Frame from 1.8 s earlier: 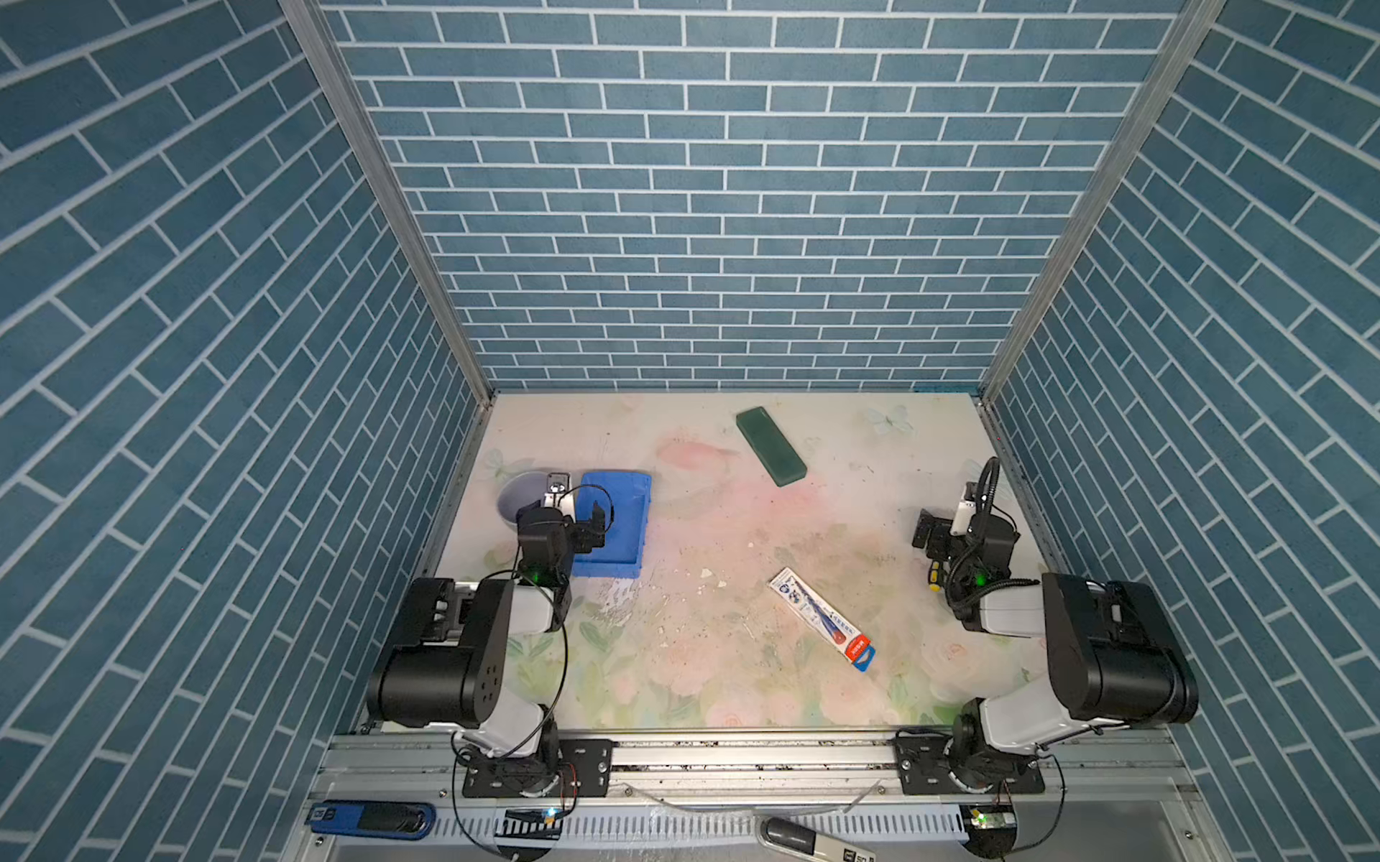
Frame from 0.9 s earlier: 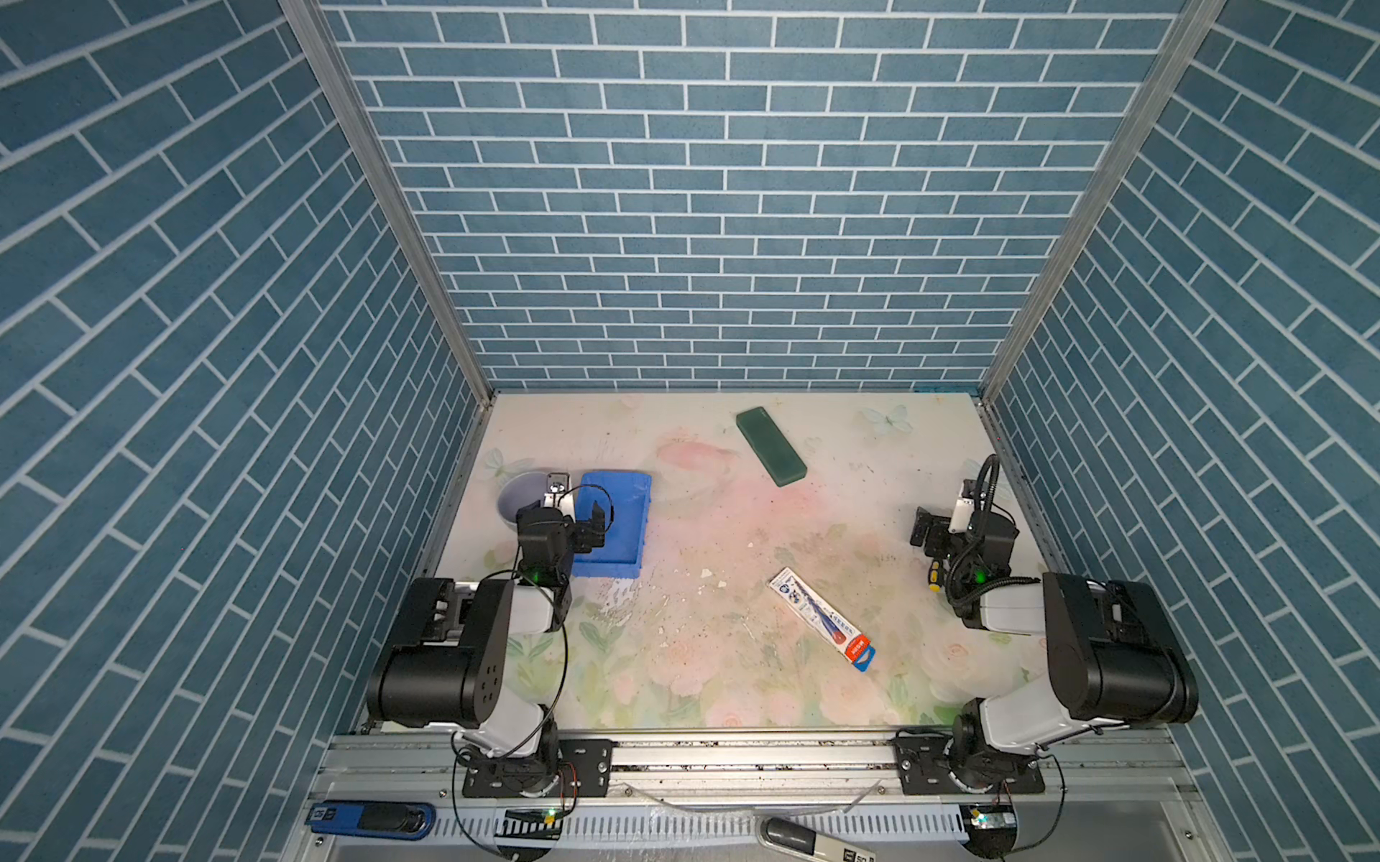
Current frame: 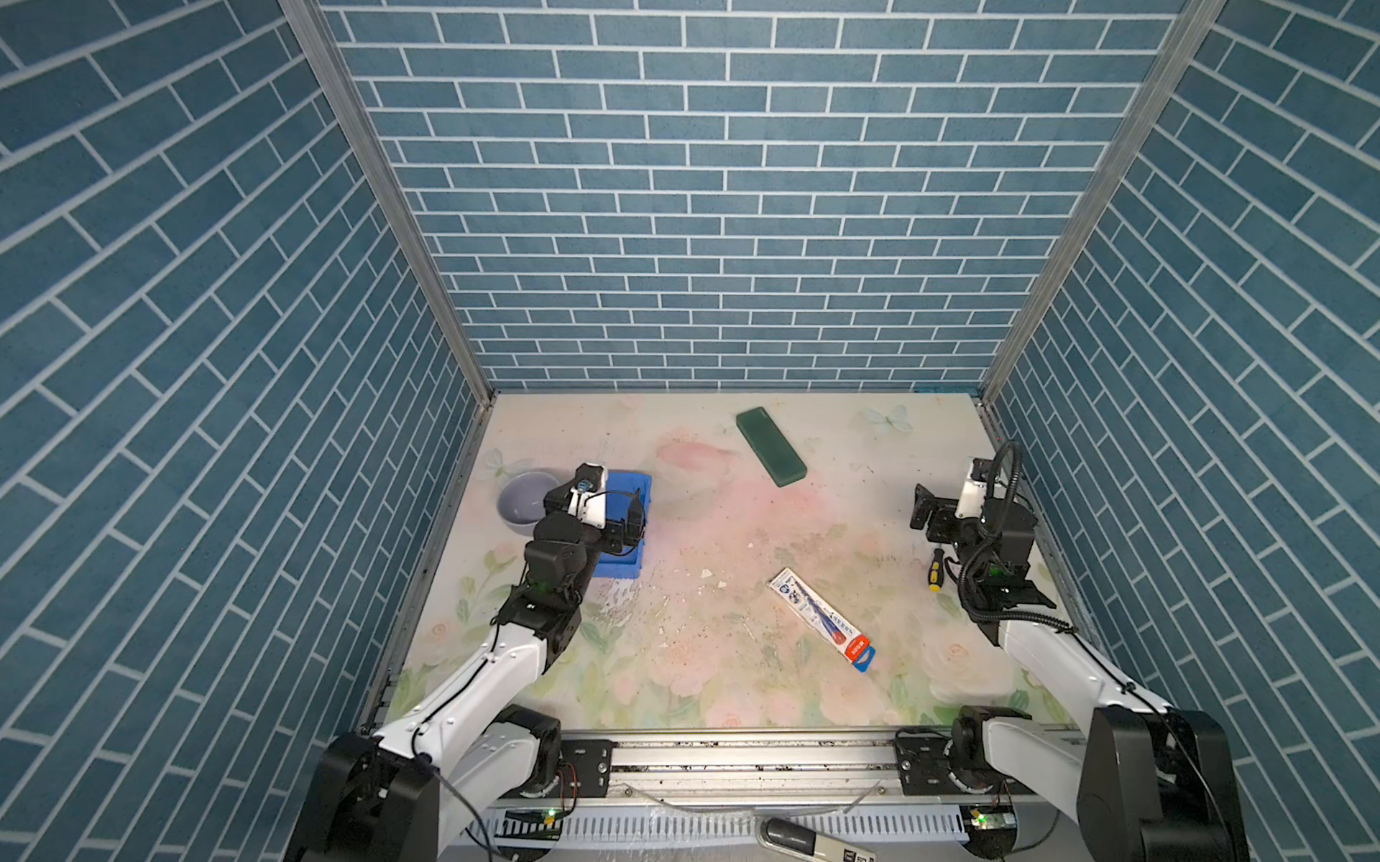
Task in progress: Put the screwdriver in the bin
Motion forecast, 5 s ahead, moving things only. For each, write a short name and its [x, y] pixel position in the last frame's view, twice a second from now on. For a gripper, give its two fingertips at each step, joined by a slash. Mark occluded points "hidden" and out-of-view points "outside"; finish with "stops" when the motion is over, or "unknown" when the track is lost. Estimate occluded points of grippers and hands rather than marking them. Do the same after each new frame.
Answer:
yellow and black screwdriver: [936, 567] [936, 567] [936, 567] [936, 567] [936, 567] [936, 567] [937, 548] [907, 497] [858, 464] [827, 454] [817, 454]
left gripper: [561, 489]/[640, 493] [675, 504]/[733, 547] [715, 521]/[762, 569] [755, 538]/[792, 590] [763, 537]/[799, 591] [762, 534]/[800, 587] [762, 528]/[802, 580] [772, 520]/[813, 563] [793, 504]/[830, 538] [805, 488]/[835, 513] [809, 481]/[827, 495]
right gripper: [916, 489]/[985, 493] [925, 506]/[988, 513] [927, 526]/[976, 533] [929, 546]/[964, 554] [928, 548]/[957, 556] [929, 548]/[950, 553] [931, 534]/[943, 537] [902, 487]/[913, 490] [853, 455]/[863, 463] [823, 447]/[830, 458] [811, 449]/[818, 459]

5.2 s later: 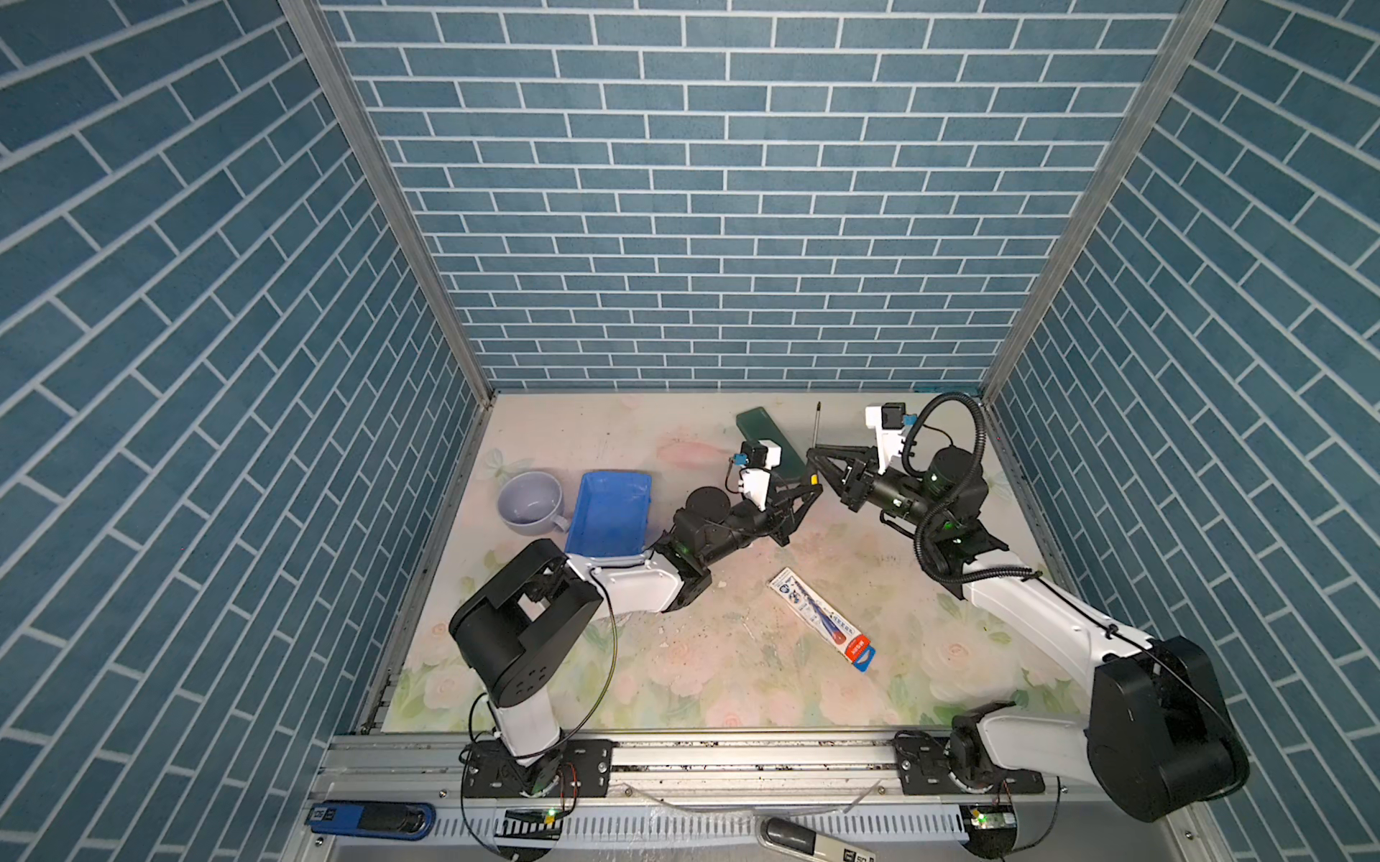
yellow and black screwdriver: [815, 455] [803, 453] [731, 451] [660, 461] hidden hidden hidden hidden [612, 534] stops
left gripper: [811, 481]/[822, 489] [798, 479]/[809, 487] [722, 477]/[737, 481] [635, 509]/[648, 511] [610, 541]/[621, 544] [610, 543]/[621, 545] [610, 543]/[622, 545] [607, 543]/[625, 545] [591, 496]/[643, 496] [537, 500]/[612, 502] [515, 524]/[591, 524]
right gripper: [809, 450]/[815, 461] [818, 446]/[804, 472] [800, 461]/[775, 491] [747, 496]/[721, 512] [725, 512]/[695, 529] [726, 522]/[698, 537] [727, 524]/[699, 539] [727, 526]/[699, 541] [724, 519]/[696, 534] [826, 476]/[787, 487] [949, 496]/[895, 496]

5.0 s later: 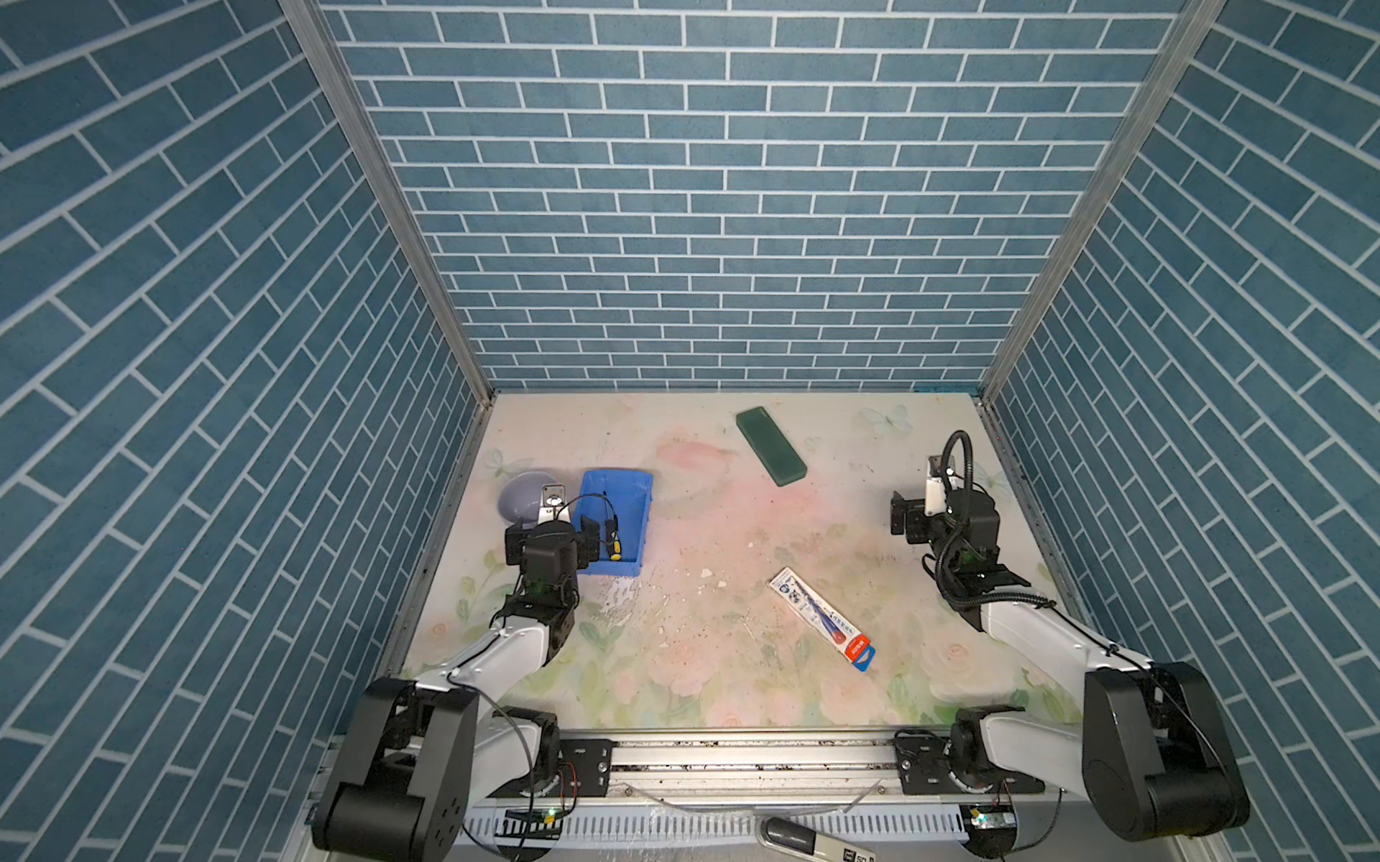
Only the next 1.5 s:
right gripper: [949, 496]/[895, 496] [979, 515]/[920, 510] stops

